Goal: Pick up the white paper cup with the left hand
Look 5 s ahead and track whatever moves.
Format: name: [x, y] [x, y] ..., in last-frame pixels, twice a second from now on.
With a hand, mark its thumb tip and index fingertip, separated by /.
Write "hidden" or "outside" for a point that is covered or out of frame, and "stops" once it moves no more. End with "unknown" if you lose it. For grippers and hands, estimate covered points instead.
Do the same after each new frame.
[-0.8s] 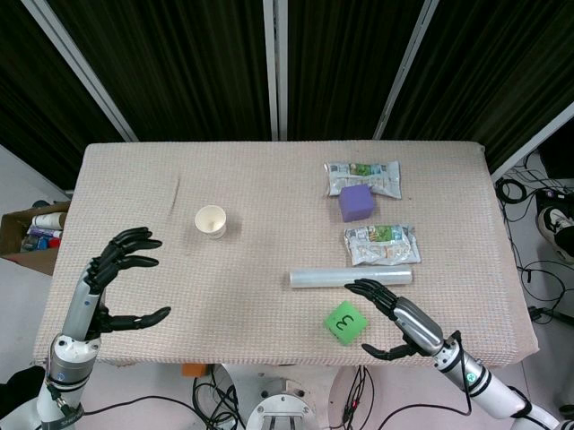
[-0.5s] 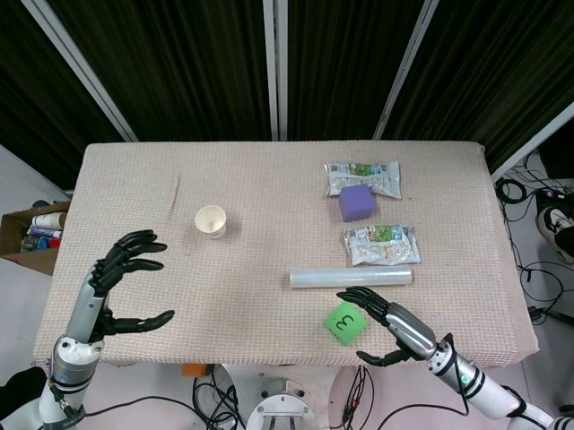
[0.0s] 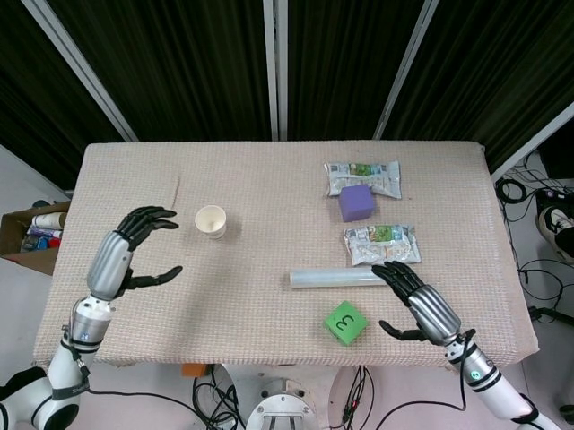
white paper cup: [211, 221] [211, 221] [211, 221] [213, 222] [217, 226] [204, 232] [197, 234] [197, 234] [204, 228] [204, 224] [194, 226]
left robot hand: [181, 268]/[178, 226] [197, 253]/[200, 211] [210, 241]/[220, 200] [218, 237]/[223, 208] [225, 235]/[223, 213] [200, 245]/[205, 213] [192, 250]/[204, 213] [202, 245]/[213, 212] [214, 239]/[217, 211] [212, 233]/[210, 207] [195, 233]/[189, 201]
right robot hand: [379, 322]/[372, 270] [398, 318]/[396, 264] [413, 314]/[415, 259] [413, 316]/[415, 262] [409, 316]/[411, 262] [409, 317]/[411, 263] [412, 319]/[414, 264] [417, 320]/[420, 265] [420, 320]/[423, 266] stops

